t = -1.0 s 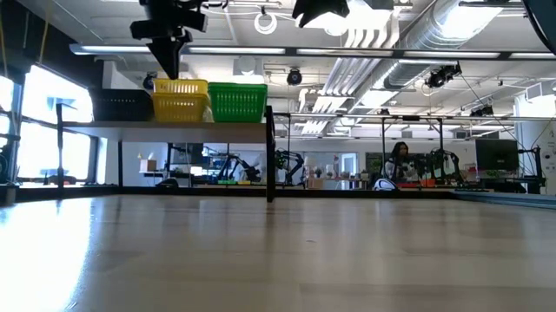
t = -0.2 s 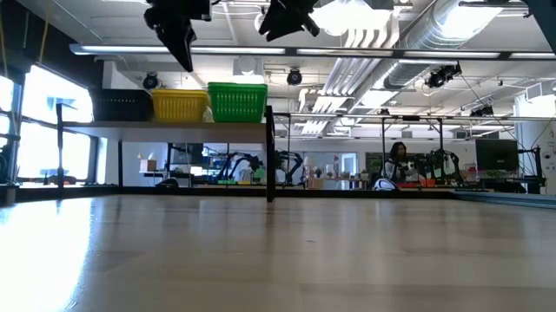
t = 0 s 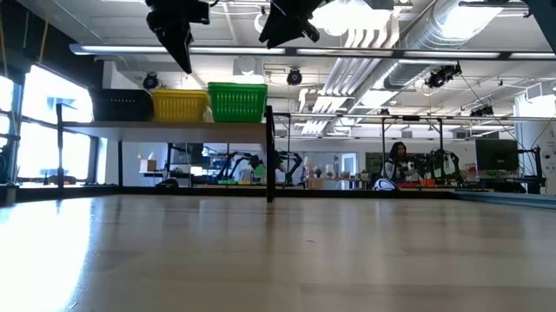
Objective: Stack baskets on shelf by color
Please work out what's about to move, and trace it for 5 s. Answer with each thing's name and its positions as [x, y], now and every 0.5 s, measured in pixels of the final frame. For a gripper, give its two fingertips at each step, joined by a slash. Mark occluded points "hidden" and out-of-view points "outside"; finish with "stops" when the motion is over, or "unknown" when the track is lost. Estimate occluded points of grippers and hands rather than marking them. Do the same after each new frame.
robot's left gripper: [189, 72]/[188, 71] [191, 92]/[190, 91] [181, 92]/[179, 91] [183, 89]/[181, 87] [190, 78]/[188, 77] [184, 26]/[183, 21] [154, 24]/[152, 17] [141, 50]/[138, 41] [146, 63]/[142, 53] [152, 84]/[148, 74] [153, 90]/[150, 82]
robot's right gripper: [260, 41]/[265, 46] [258, 38]/[264, 43] [259, 39]/[264, 44] [260, 39]/[265, 44] [260, 39]/[265, 44] [275, 44]/[280, 49] [303, 35]/[307, 39] [314, 33]/[319, 39] [356, 18]/[359, 25] [405, 38]/[407, 47] [429, 62]/[429, 70]

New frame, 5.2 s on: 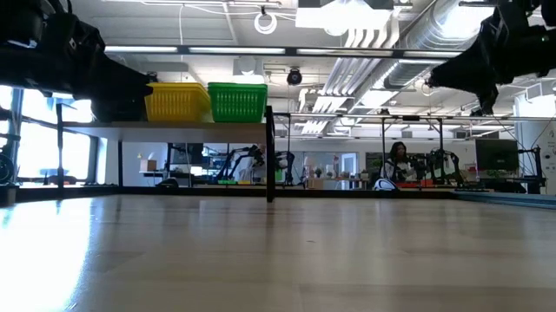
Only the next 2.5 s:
robot's right gripper: [431, 73]/[431, 81] [424, 91]/[422, 99] stops

